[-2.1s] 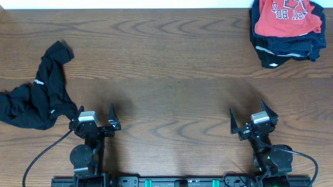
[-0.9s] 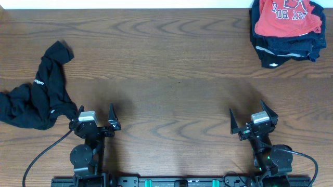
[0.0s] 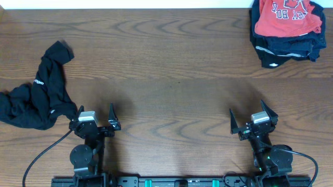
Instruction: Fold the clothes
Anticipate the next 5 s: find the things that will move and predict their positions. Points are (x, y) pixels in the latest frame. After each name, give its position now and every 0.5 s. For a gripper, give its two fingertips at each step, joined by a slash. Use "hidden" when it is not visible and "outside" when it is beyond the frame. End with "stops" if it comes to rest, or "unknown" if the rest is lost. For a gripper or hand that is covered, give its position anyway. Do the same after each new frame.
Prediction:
black T-shirt: (40, 95) (40, 95) (40, 95) (40, 95) (40, 95) (40, 95) (40, 95) (40, 95) (41, 93) (55, 87) (102, 75)
robot's left gripper: (85, 107)/(113, 105) (85, 107)/(113, 105) (85, 108)/(112, 105) (79, 79)/(106, 74) (87, 72)/(112, 69) (77, 91)/(97, 82) (62, 107)/(77, 95) (62, 115)/(73, 105) (70, 112)/(71, 111) (72, 51)/(72, 51) (106, 24)/(106, 24)
robot's right gripper: (231, 109)/(259, 100) (236, 105)/(266, 98) (242, 97)/(274, 91) (229, 52)/(258, 38) (210, 44)/(231, 32) (206, 47)/(225, 37) (199, 51)/(215, 39) (199, 50)/(215, 40) (198, 51)/(216, 38) (198, 50)/(216, 37) (197, 48)/(215, 37)

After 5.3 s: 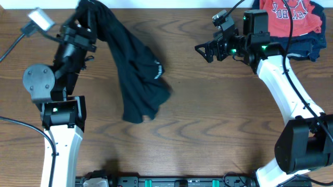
black T-shirt: (133, 66) (123, 74) (130, 63) (132, 59) (130, 60) (127, 61) (119, 61) (110, 61) (105, 62) (101, 62) (98, 63)
robot's left gripper: (90, 1)/(90, 1) (117, 33)/(117, 32) outside outside (110, 0)/(111, 0) (102, 1)/(103, 1) outside outside outside outside outside
robot's right gripper: (196, 48)/(213, 36) (195, 47)/(212, 35) (190, 47)/(204, 36) (143, 73)/(155, 60) (121, 78)/(135, 70) (111, 78)/(128, 72) (112, 76)/(128, 71) (127, 81)/(128, 81) (129, 88)/(136, 85) (132, 92)/(140, 89) (134, 94)/(142, 91)

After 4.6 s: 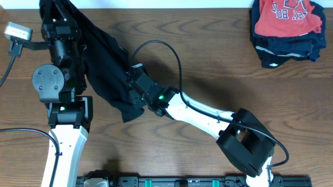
black T-shirt: (100, 62) (97, 63) (94, 64) (95, 70) (141, 58) (146, 74) (145, 90) (149, 96) (155, 89) (157, 85) (158, 84)
robot's left gripper: outside outside outside (47, 9)/(48, 8) (66, 44)/(67, 44) (43, 59)/(44, 59) (15, 105)/(16, 105) (43, 78)/(44, 78) (81, 49)/(82, 49) (96, 32)/(97, 32) (88, 31)/(108, 25)
robot's right gripper: (133, 92)/(140, 89) (133, 95)/(143, 91) (135, 95)/(143, 92) (150, 83)/(150, 83) (213, 22)/(213, 22) (233, 30)/(233, 30) (260, 56)/(260, 56) (239, 45)/(239, 45) (222, 42)/(222, 42) (211, 29)/(211, 29) (209, 20)/(221, 18)

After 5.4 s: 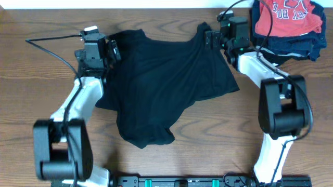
black T-shirt: (159, 83) (159, 83) (159, 83) (158, 82) (157, 81) (151, 78) (146, 76) stops
robot's left gripper: (85, 53)/(109, 47) (82, 68)/(106, 63) (92, 74)/(104, 72) (93, 77)/(106, 75) (98, 74)/(100, 74) (78, 63)/(79, 63) (54, 61)/(77, 51) (62, 71)/(86, 59) (84, 54)/(108, 48) (80, 24)/(104, 21) (88, 28)/(110, 26)
robot's right gripper: (205, 33)/(226, 30) (201, 37)/(221, 32) (201, 39)/(221, 35) (201, 39)/(221, 35) (201, 39)/(221, 35) (201, 39)/(220, 35) (203, 42)/(224, 39) (213, 25)/(234, 22) (204, 34)/(222, 28) (203, 31)/(222, 23) (202, 37)/(219, 30)

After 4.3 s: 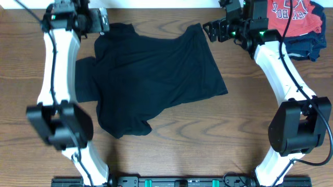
robot's left gripper: (80, 22)/(106, 20) (88, 33)/(110, 31) (90, 28)/(110, 27) (98, 32)/(109, 31) (103, 30)/(104, 30) (93, 12)/(93, 12) (98, 13)/(99, 13) stops
robot's right gripper: (204, 27)/(223, 20) (204, 35)/(221, 28) (199, 37)/(217, 29) (199, 35)/(217, 27) (199, 35)/(217, 27) (209, 31)/(228, 24) (204, 38)/(219, 33) (195, 40)/(207, 32) (194, 38)/(206, 30) (192, 43)/(202, 36) (197, 31)/(198, 30)

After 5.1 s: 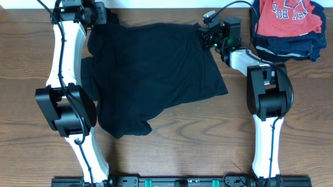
black T-shirt: (146, 72) (146, 70) (147, 77) (147, 82) (147, 86) stops
robot's left gripper: (99, 13)/(100, 13) (98, 15)/(98, 15) (87, 39)/(88, 39) (79, 57)/(80, 57) (84, 72)/(85, 71) (85, 79)/(86, 79) (85, 76)/(86, 76) (73, 81)/(96, 75) (55, 76)/(81, 66) (63, 90)/(91, 77) (102, 119)/(129, 109)
robot's right gripper: (199, 30)/(199, 30) (200, 17)/(200, 17) (216, 18)/(216, 18) (221, 32)/(221, 32) (220, 46)/(220, 46) (215, 55)/(215, 55) (213, 47)/(213, 47) (207, 53)/(216, 50) (210, 45)/(223, 41) (217, 44)/(233, 41) (227, 48)/(250, 45)

